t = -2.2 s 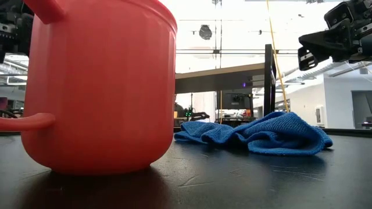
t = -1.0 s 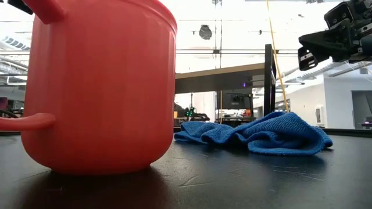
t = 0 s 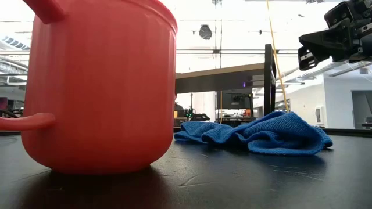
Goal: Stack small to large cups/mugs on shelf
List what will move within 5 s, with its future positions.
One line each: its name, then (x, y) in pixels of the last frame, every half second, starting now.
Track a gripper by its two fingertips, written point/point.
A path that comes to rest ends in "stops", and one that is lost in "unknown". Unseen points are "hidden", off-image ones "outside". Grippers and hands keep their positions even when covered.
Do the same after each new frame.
red mug: (96, 81) (96, 81) (96, 81) (96, 81) (96, 81) (96, 81) (80, 82) (60, 83) (52, 82) (29, 73) (41, 67)
left gripper: outside (131, 12)/(142, 14) (116, 23)/(138, 27) (109, 34)/(138, 39) (106, 39)/(137, 45) (107, 43)/(137, 50) (112, 46)/(139, 53) (117, 49)/(141, 56) (116, 55)/(137, 61) (94, 51)/(107, 56) (99, 43)/(110, 48)

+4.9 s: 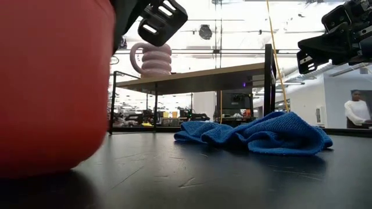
red mug: (30, 77) (84, 26) (91, 37) (102, 20) (102, 17) (100, 28) (105, 41) (107, 36) (129, 17) (147, 12) (162, 10)
left gripper: (100, 51)/(112, 56) (93, 13)/(103, 17) (96, 25)/(105, 29) (101, 9)/(107, 12) (95, 7)/(101, 10) (92, 18)/(97, 21) (96, 32)/(102, 33) (98, 28)/(103, 30) (121, 12)/(126, 14) (140, 7)/(145, 9) (156, 5)/(161, 7)

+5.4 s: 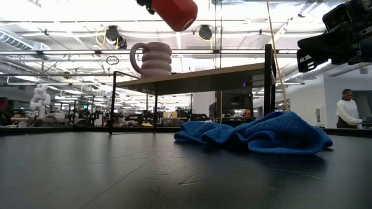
red mug: (174, 9) (178, 19) (182, 29) (186, 38) (185, 45) (184, 52) (186, 52) (188, 52) (190, 52) stops
left gripper: (170, 3)/(174, 5) (173, 13)/(178, 15) (177, 23)/(181, 24) (180, 33)/(185, 33) (180, 39)/(185, 39) (180, 45)/(184, 45) (182, 45)/(186, 45) (184, 45)/(188, 45) (185, 45)/(190, 45) stops

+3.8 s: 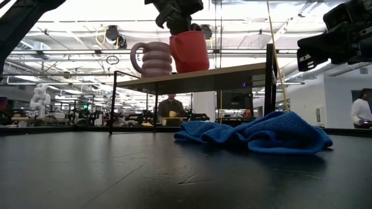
red mug: (189, 52) (191, 52) (192, 53) (194, 52) (197, 50) (200, 47) (200, 49) (197, 53) stops
left gripper: (185, 45)/(189, 45) (186, 45)/(191, 45) (188, 45)/(192, 45) (189, 44)/(194, 45) (192, 43)/(197, 44) (195, 42)/(199, 43) (195, 43)/(200, 43) (193, 45)/(199, 45) stops

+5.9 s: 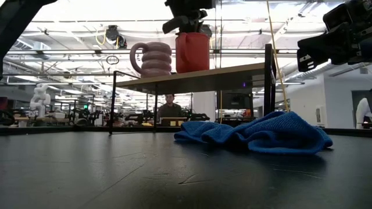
left gripper: (187, 44)/(196, 44) (186, 45)/(198, 44) (185, 41)/(197, 41) (187, 27)/(193, 23) outside outside (108, 10)/(109, 13) (104, 42)/(105, 45) (102, 64)/(104, 66) (101, 70)/(103, 72) (101, 71)/(102, 74)
right gripper: (298, 42)/(299, 45) (298, 42)/(299, 45) (298, 42)/(299, 45) (298, 41)/(299, 44) (298, 41)/(299, 44) (298, 40)/(299, 43) (298, 38)/(299, 40) (298, 27)/(299, 30) (298, 34)/(298, 37) (311, 18)/(313, 22) (324, 9)/(328, 14)

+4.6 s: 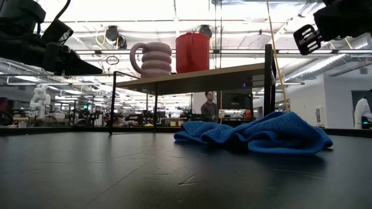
clear plastic cup: hidden hidden hidden hidden hidden hidden hidden hidden hidden (369, 57) (356, 55)
right gripper: (314, 14)/(316, 18) (326, 8)/(331, 13) outside outside outside outside outside outside outside outside outside

